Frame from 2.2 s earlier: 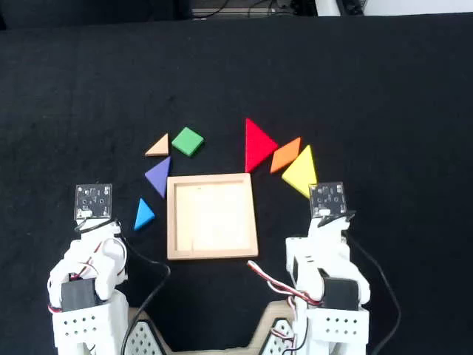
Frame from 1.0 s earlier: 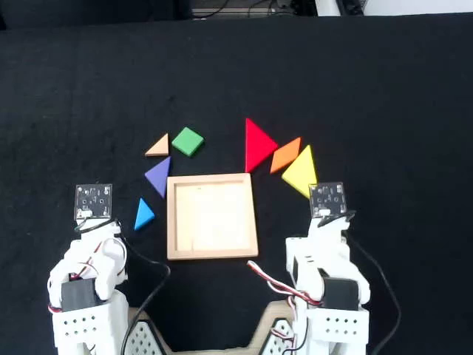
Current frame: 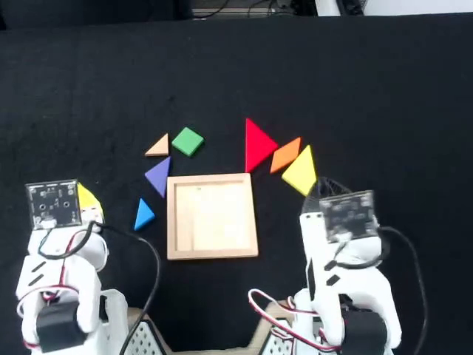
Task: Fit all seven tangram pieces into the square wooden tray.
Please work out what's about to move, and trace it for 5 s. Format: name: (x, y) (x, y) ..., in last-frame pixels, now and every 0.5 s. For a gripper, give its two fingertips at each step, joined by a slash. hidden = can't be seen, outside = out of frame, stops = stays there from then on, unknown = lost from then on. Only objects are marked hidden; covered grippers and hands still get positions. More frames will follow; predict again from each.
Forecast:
left gripper: (72, 182)/(78, 181) (68, 183)/(76, 182) (82, 192)/(89, 190) (98, 204)/(105, 203) (100, 208)/(107, 206) stops
right gripper: (317, 178)/(324, 177) (316, 180)/(323, 178) (317, 177)/(324, 174) (314, 163)/(325, 158) (302, 155)/(319, 149) (294, 164)/(312, 159) (290, 171)/(309, 164) (294, 173)/(309, 168) (293, 167)/(309, 161) (290, 158)/(309, 152) (287, 166)/(307, 160)

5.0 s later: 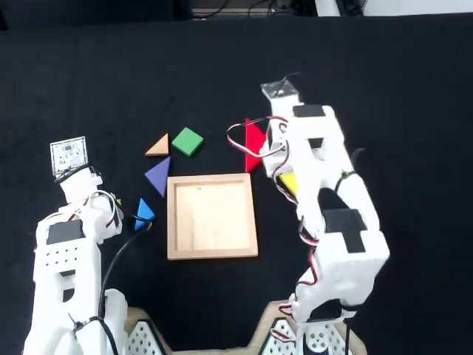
yellow triangle: (299, 176) (300, 175) (300, 175) (300, 174) (299, 174) hidden hidden (298, 172) (302, 172) (305, 172) (307, 169)
right gripper: (287, 166)/(307, 160) (286, 169)/(307, 163) (284, 167)/(305, 161) (282, 164)/(304, 160) (281, 164)/(303, 160) (284, 169)/(300, 166) (287, 169)/(300, 167) (291, 168)/(301, 167) (296, 168)/(305, 168) (300, 168)/(309, 168) (302, 166)/(312, 164)

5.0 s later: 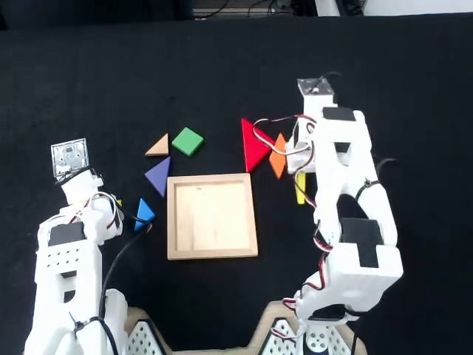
yellow triangle: (307, 169) (273, 168) (216, 197) (208, 211) (210, 221) (212, 230) (213, 237) (212, 235) (212, 238) (213, 244) (213, 244)
left gripper: (103, 212)/(110, 209) (103, 212)/(110, 210) (88, 220)/(95, 217) stops
right gripper: (302, 166)/(312, 164) (270, 169)/(276, 162) (217, 201)/(216, 192) (208, 215)/(208, 206) (210, 224)/(210, 215) (211, 233)/(211, 223) (213, 239)/(212, 230) (211, 238)/(211, 228) (211, 240)/(211, 230) (211, 246)/(211, 235) (211, 246)/(211, 233)

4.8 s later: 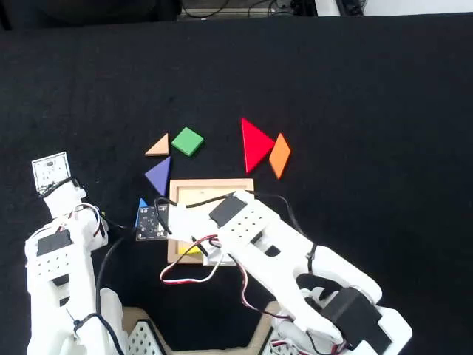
left gripper: (90, 219)/(98, 216) (90, 219)/(98, 216) (90, 219)/(98, 216) (90, 219)/(98, 216) (91, 218)/(98, 215) (92, 218)/(100, 215) (94, 217)/(101, 214) (159, 171)/(170, 171) (225, 149)/(244, 146) (238, 139)/(262, 135) (235, 136)/(260, 133)
right gripper: (211, 246)/(211, 234) (211, 246)/(211, 231) (207, 233)/(208, 217) (215, 223)/(218, 210) (233, 210)/(238, 198) (257, 193)/(264, 184) (282, 177)/(291, 171) (309, 182)/(319, 180) (341, 188)/(351, 189) stops

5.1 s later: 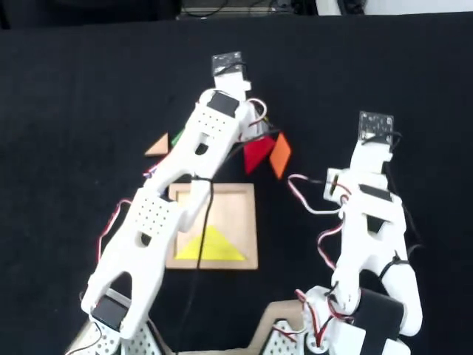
red triangle: (255, 144) (256, 146) (259, 154) (258, 154) (258, 154) (257, 154) (254, 153) (250, 152) stops
orange parallelogram: (279, 155) (281, 157) (288, 164) stops
left gripper: (234, 136)/(259, 132) (242, 141)/(268, 140) (249, 146)/(273, 149) (248, 147)/(272, 150) (246, 148)/(271, 151) (245, 149)/(271, 152) (243, 148)/(267, 147) (241, 147)/(264, 142) stops

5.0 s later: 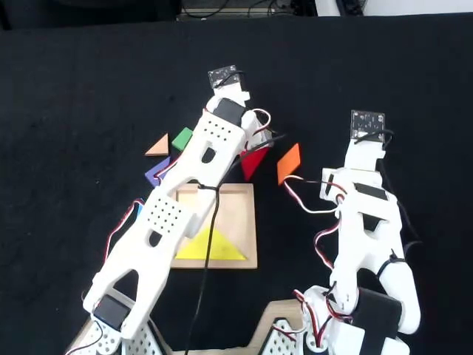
red triangle: (250, 152) (248, 154) (239, 156) (238, 154) (242, 153) (250, 154) (251, 154) (252, 150) (247, 138) (217, 162) (193, 181)
left gripper: (239, 149)/(261, 143) (239, 152)/(260, 146) (229, 154)/(250, 150) (229, 151)/(247, 149) (236, 148)/(249, 147) (246, 149)/(256, 148) (248, 149)/(257, 149) (249, 144)/(259, 146) (245, 130)/(255, 134) (215, 154)/(225, 158) (191, 173)/(202, 177)
right gripper: (338, 186)/(349, 187) (338, 186)/(349, 187) (338, 186)/(349, 187) (338, 186)/(349, 187) (338, 186)/(349, 187) (338, 186)/(349, 187) (340, 186)/(350, 187) (345, 187)/(355, 189) stops

